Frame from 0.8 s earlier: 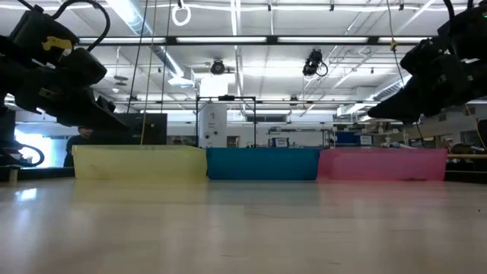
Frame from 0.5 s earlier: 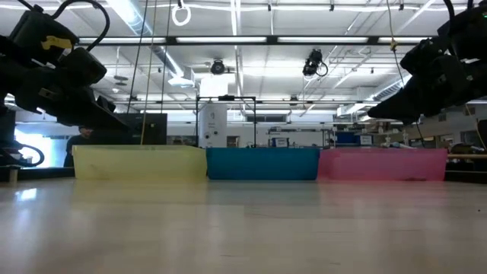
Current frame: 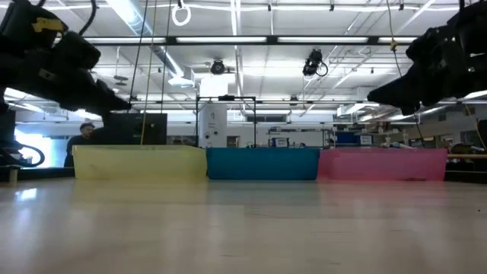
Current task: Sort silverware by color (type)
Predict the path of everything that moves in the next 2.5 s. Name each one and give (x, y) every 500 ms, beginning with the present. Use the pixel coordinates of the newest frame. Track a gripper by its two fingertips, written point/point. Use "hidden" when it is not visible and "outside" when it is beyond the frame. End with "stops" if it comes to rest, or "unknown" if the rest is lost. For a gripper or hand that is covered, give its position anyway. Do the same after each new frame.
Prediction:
robot's left gripper: (129, 110)/(127, 109) (128, 64)/(125, 62) (130, 62)/(128, 60) stops
robot's right gripper: (370, 100)/(368, 103) (372, 70)/(370, 74) stops

